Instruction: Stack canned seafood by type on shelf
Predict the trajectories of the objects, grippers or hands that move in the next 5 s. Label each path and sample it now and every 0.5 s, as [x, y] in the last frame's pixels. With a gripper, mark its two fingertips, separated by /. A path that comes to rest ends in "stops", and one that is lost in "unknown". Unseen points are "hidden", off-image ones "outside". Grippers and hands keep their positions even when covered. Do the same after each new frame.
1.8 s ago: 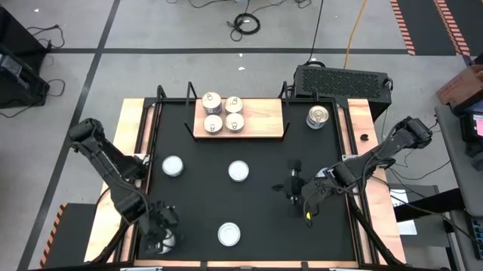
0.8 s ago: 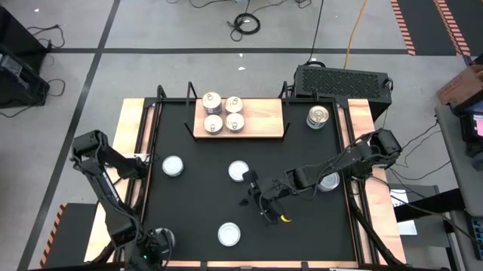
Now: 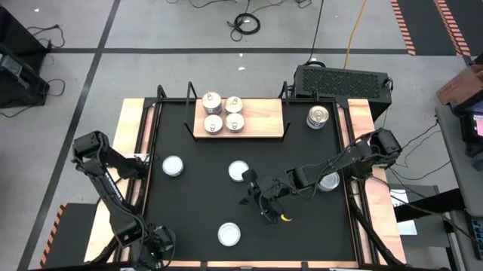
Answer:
left gripper: [157, 247]/[172, 239] [158, 244]/[170, 232] [158, 245]/[172, 233] [158, 231]/[173, 218] [159, 209]/[179, 196] [160, 220]/[181, 207] [161, 230]/[183, 218] [162, 235]/[184, 223] [164, 236]/[185, 225] [164, 236]/[186, 225] [157, 240]/[180, 230]

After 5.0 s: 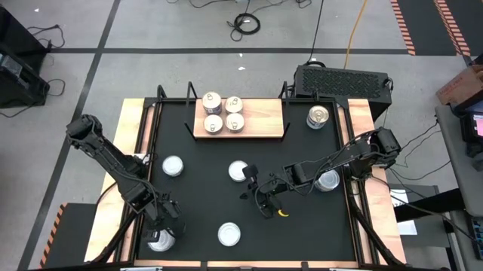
silver-topped can: [162, 238] [162, 238] [163, 234] [165, 225] [167, 216] [169, 209] stops
left gripper: [157, 240]/[180, 230] [153, 240]/[177, 231] [154, 237]/[177, 228] [156, 229]/[178, 218] [159, 220]/[179, 208] [162, 215]/[182, 200] [163, 216]/[186, 200] [161, 227]/[181, 212] [155, 236]/[177, 224] [154, 239]/[176, 228] [154, 239]/[176, 229]

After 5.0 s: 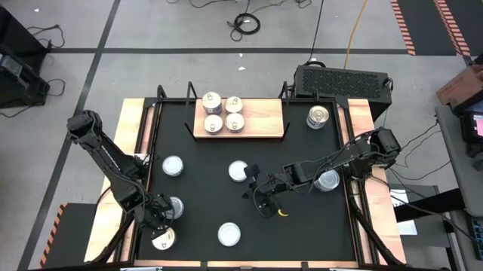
gold pull-tab can: [164, 237] [164, 237] [164, 237] [164, 237] [164, 237] [165, 238] [168, 236] [172, 234] [185, 220] [203, 190] [211, 155]
left gripper: [154, 239]/[176, 229] [154, 239]/[176, 229] [154, 239]/[176, 229] [154, 239]/[176, 229] [154, 240]/[174, 231] [155, 241]/[176, 232] [159, 240]/[179, 229] [163, 238]/[181, 226] [175, 225]/[192, 211] [194, 197]/[207, 179] [206, 164]/[211, 145]
right gripper: [242, 198]/[241, 196] [243, 198]/[242, 196] [243, 197]/[242, 195] [242, 196]/[241, 194] [242, 195]/[241, 193] [243, 195]/[242, 193] [245, 194]/[244, 192] [247, 193]/[246, 191] [255, 188]/[255, 186] [264, 183]/[264, 180] [265, 183]/[264, 180]

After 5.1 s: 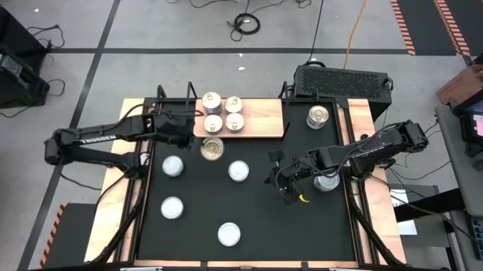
gold pull-tab can: [212, 149] [216, 125] [215, 118] [214, 117] [216, 116] [216, 118] stops
left gripper: [208, 158]/[211, 139] [214, 135]/[214, 115] [212, 128]/[214, 109] [211, 126]/[213, 107] [212, 126]/[215, 107] [211, 127]/[216, 109] [211, 128]/[217, 110] [210, 130]/[218, 111] [209, 131]/[220, 111] [209, 135]/[215, 118] [211, 135]/[211, 125]
right gripper: [265, 183]/[264, 180] [265, 183]/[264, 180] [265, 183]/[264, 180] [265, 183]/[264, 180] [265, 183]/[264, 180] [265, 183]/[264, 180] [265, 183]/[264, 180] [265, 183]/[264, 180] [265, 183]/[264, 180] [253, 181]/[251, 178] [236, 161]/[235, 157]

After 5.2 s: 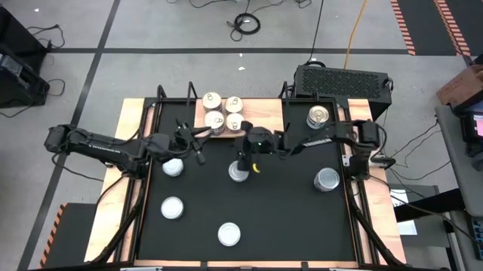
left gripper: [212, 133]/[211, 127] [213, 129]/[211, 124] [214, 124]/[212, 119] [212, 120]/[209, 115] [203, 116]/[200, 112] [199, 130]/[199, 124] [204, 148]/[208, 140] [208, 155]/[214, 148] [213, 156]/[217, 149] [216, 155]/[220, 148] [217, 154]/[222, 147]
right gripper: [230, 148]/[229, 145] [222, 142]/[221, 138] [218, 139]/[218, 135] [218, 138]/[217, 134] [223, 139]/[222, 135] [242, 141]/[241, 137] [255, 148]/[254, 144] [260, 161]/[260, 157] [275, 169]/[273, 164] [295, 154]/[293, 145] [315, 126]/[312, 110]

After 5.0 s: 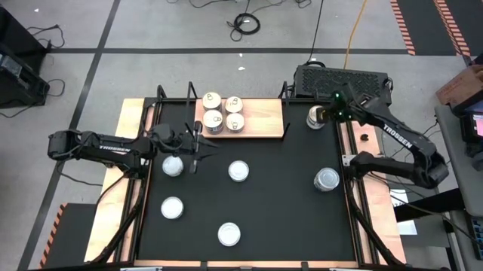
left gripper: [217, 154]/[222, 147] [217, 144]/[221, 137] [221, 142]/[223, 135] [224, 148]/[228, 142] [225, 157]/[229, 150] [227, 159]/[231, 151] [229, 157]/[233, 150] stops

